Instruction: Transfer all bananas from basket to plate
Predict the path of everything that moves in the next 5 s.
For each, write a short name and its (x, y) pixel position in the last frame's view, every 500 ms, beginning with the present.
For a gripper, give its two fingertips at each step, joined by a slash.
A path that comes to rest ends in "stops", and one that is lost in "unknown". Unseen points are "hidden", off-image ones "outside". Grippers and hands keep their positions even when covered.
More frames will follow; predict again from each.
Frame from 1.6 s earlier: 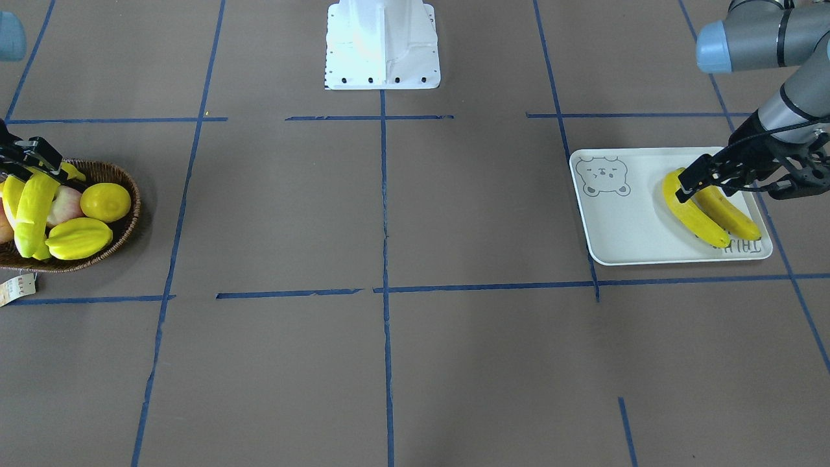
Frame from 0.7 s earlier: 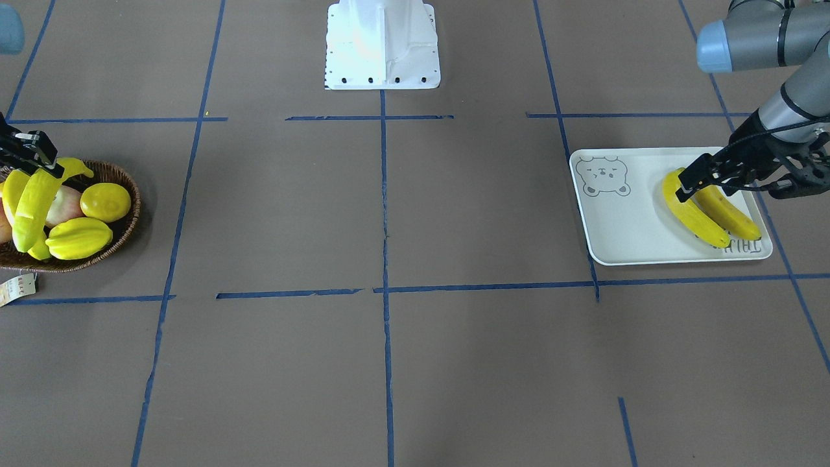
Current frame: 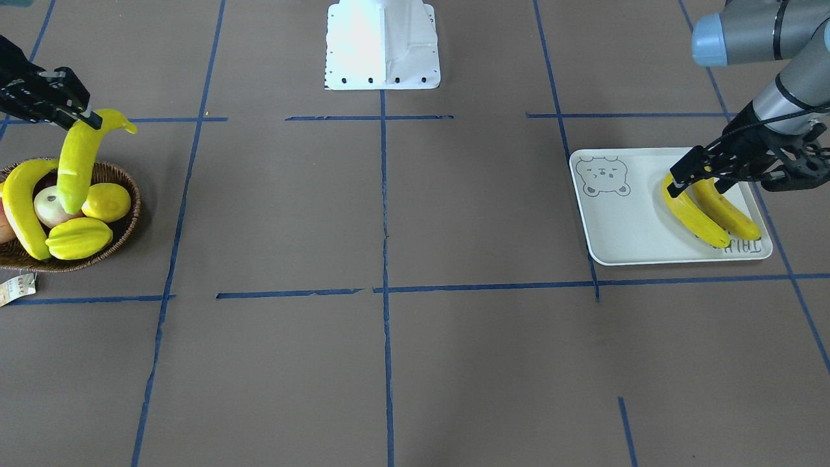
greenish-yellow banana: (80, 157) (188, 150) (295, 142) (348, 132) (365, 129) (370, 131) (374, 130) (377, 130) (414, 145) (471, 169) (537, 182)
robot's left gripper: (717, 190)/(673, 194) (636, 194)/(593, 195) (545, 183)/(509, 175) (464, 175)/(429, 162) (404, 156)/(371, 139) (383, 139)/(350, 121) (370, 136)/(349, 126) (368, 138)/(355, 131) (385, 154)/(371, 149) (457, 182)/(441, 182) (574, 194)/(557, 198)
robot's right gripper: (101, 126)/(83, 130) (252, 121)/(233, 129) (328, 106)/(309, 116) (361, 94)/(342, 104) (378, 89)/(359, 100) (379, 89)/(361, 100) (381, 87)/(363, 98) (386, 80)/(358, 97) (388, 59)/(343, 87) (361, 64)/(315, 90) (314, 95)/(267, 114)

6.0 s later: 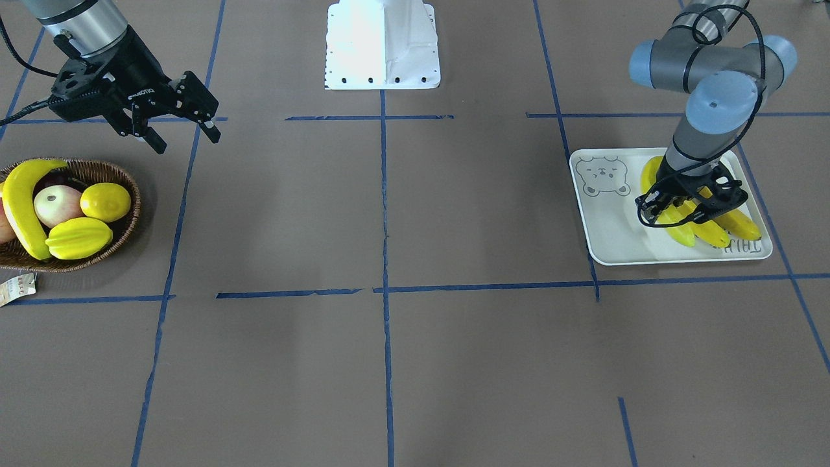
yellow banana: (22, 205) (22, 205) (22, 205) (22, 205) (22, 205) (22, 205) (22, 205) (22, 205) (24, 206) (25, 206) (17, 182)
robot's left gripper: (666, 213)/(650, 220) (675, 216)/(646, 228) (687, 206)/(648, 222) stops
robot's right gripper: (218, 140)/(168, 151) (208, 143)/(158, 153) (140, 150)/(86, 160) (49, 142)/outside (18, 144)/outside (15, 169)/outside (16, 172)/outside (29, 169)/outside (38, 170)/outside (36, 177)/(15, 182) (27, 165)/(10, 171)

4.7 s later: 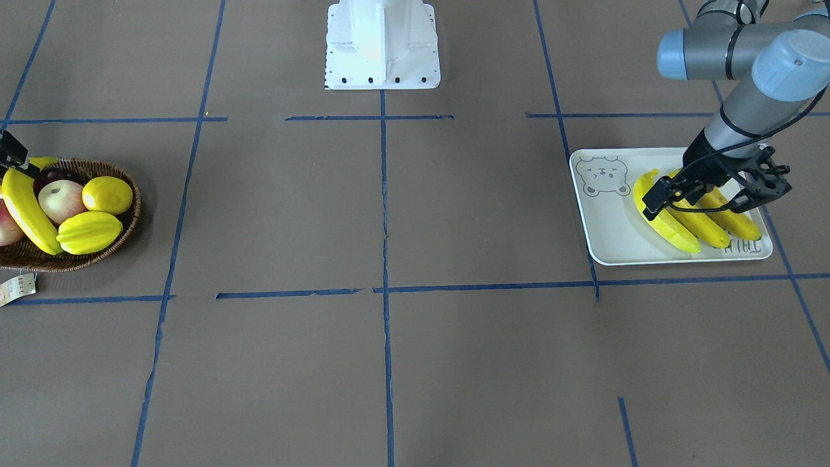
yellow banana: (26, 206) (11, 168) (34, 147) (144, 164) (253, 181) (345, 193) (357, 185) (370, 177) (379, 171) (382, 171) (390, 173)
robot's left gripper: (688, 203)/(649, 217) (687, 202)/(648, 216) (681, 201)/(641, 214) (600, 203)/(558, 207) (512, 191)/(472, 190) (456, 191)/(421, 190) (426, 188)/(391, 188) (409, 184)/(374, 184) (395, 172)/(360, 171) (382, 174)/(365, 174) (385, 176)/(370, 177)
robot's right gripper: (39, 175)/(21, 179) (9, 160)/outside outside (128, 175)/(110, 185) (269, 175)/(251, 184) (355, 157)/(334, 164) (375, 146)/(354, 154) (379, 137)/(358, 145) (379, 136)/(358, 144) (380, 135)/(358, 144) (388, 124)/(343, 142)

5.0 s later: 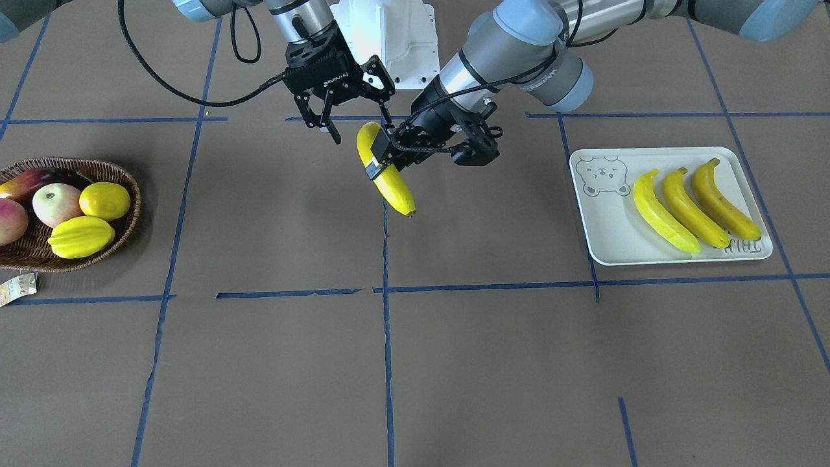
yellow banana: (384, 171) (459, 190) (535, 209) (597, 210) (621, 212) stops
robot's left gripper: (385, 176)/(369, 176) (428, 199)/(412, 201) (530, 213)/(511, 218) (607, 215)/(589, 221) (632, 209)/(615, 216) (657, 201)/(617, 218) (736, 205)/(687, 216) outside/(802, 184) outside stops
robot's right gripper: (388, 125)/(344, 142) (384, 117)/(337, 136) (378, 117)/(331, 135) (333, 122)/(284, 136) (247, 145)/(191, 156) (137, 183)/(73, 195) outside outside outside outside outside

